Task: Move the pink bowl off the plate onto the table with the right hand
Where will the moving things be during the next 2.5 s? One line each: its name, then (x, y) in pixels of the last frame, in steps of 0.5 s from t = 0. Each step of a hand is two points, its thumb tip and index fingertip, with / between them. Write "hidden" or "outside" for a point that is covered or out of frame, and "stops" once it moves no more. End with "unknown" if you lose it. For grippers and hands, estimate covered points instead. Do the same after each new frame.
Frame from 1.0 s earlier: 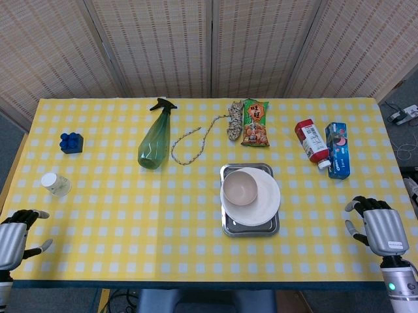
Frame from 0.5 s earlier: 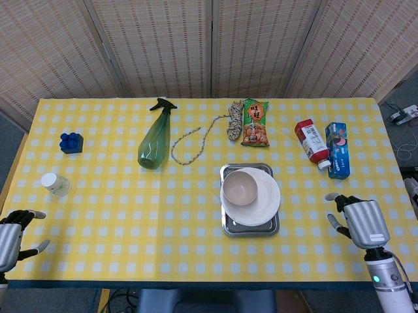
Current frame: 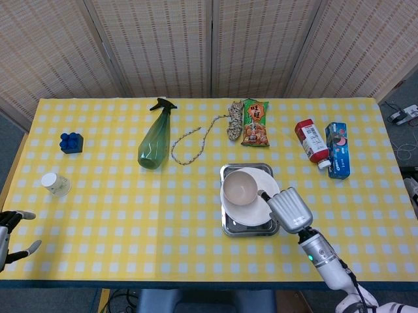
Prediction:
pink bowl: (240, 188) (240, 188) (237, 189) (229, 191) (200, 202) (193, 205)
left hand: (41, 241)/(35, 217) (36, 240)/(29, 216) (32, 240)/(25, 216) (27, 239)/(19, 215) (12, 237)/(4, 212) (15, 237)/(5, 213)
right hand: (271, 215)/(259, 193) (254, 207)/(245, 191) (245, 204)/(237, 192) (234, 207)/(226, 196) (208, 216)/(200, 206) (213, 216)/(204, 204)

